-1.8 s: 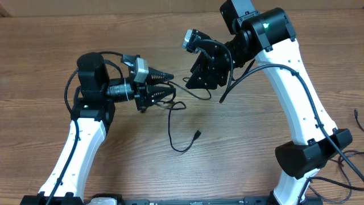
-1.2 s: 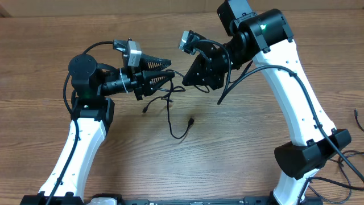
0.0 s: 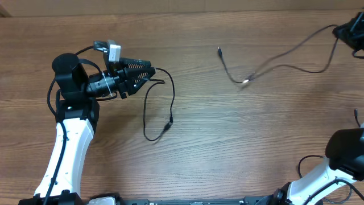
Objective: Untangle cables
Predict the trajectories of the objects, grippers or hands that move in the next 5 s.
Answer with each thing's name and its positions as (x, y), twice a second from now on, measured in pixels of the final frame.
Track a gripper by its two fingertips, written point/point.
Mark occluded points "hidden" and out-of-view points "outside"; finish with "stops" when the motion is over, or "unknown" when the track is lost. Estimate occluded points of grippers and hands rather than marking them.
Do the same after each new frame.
black USB cable: (287, 61) (312, 54) (324, 68) (335, 82) (337, 73) (342, 75) stops
black USB cable: (159, 102) (167, 110) (166, 112) (166, 112) (166, 112) (165, 112) (165, 114) (164, 116) stops
robot's left gripper: (151, 65)/(154, 71) (150, 75)/(154, 78) (148, 77)/(153, 80) (147, 77)/(153, 79) (147, 77)/(153, 79) (148, 80)/(153, 82) (149, 88)/(154, 89) (148, 91)/(153, 92) (148, 91)/(154, 92) (154, 91)/(160, 93) (150, 89)/(164, 93)
robot's right gripper: (338, 30)/(338, 30) outside outside outside outside outside (278, 39)/(289, 43) (198, 85)/(203, 69) (174, 99)/(169, 78) (166, 100)/(163, 91) (162, 88)/(162, 88)

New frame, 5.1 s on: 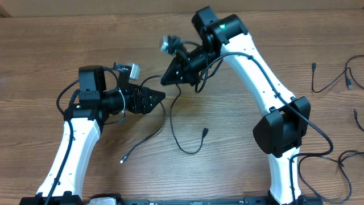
black USB cable: (166, 117) (206, 78) (275, 32) (320, 30) (324, 44) (326, 50) stops
robot's left gripper: (150, 91)/(164, 95) (149, 91)/(166, 97) (149, 91)/(166, 97) (149, 91)/(166, 97) (149, 91)/(166, 97) (149, 91)/(166, 97) (149, 91)/(166, 97) (149, 91)/(166, 97) (149, 91)/(166, 97) (149, 91)/(166, 97) (146, 104)/(164, 107)
robot's right gripper: (164, 81)/(164, 81) (222, 34)/(222, 34) outside outside outside (356, 25)/outside outside/(363, 16) (257, 26)/(285, 39) (223, 36)/(252, 43) stops

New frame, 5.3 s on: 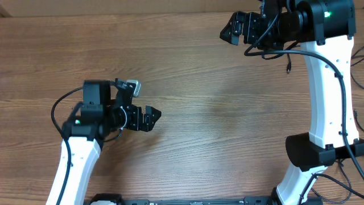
robot's left gripper: (136, 108)/(160, 113) (127, 93)/(155, 106) (113, 102)/(145, 114) (109, 117)/(139, 124) (106, 117)/(136, 123) (101, 119)/(131, 121) (96, 120)/(126, 119) stops
robot's right gripper: (224, 36)/(253, 43) (224, 36)/(253, 43) (224, 36)/(253, 43) (224, 36)/(253, 43) (224, 36)/(253, 43) (224, 36)/(253, 43) (224, 36)/(253, 43) (224, 36)/(253, 43) (224, 36)/(253, 43) (223, 33)/(252, 39) (224, 64)/(251, 67)

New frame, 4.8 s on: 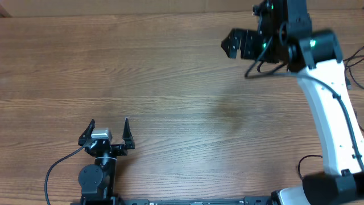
robot's right gripper: (225, 48)/(253, 52) (227, 93)/(251, 94) (235, 114)/(258, 108) (243, 113)/(268, 107) (248, 119)/(276, 113) (247, 120)/(277, 112) (250, 119)/(280, 112) (253, 117)/(284, 112) stops

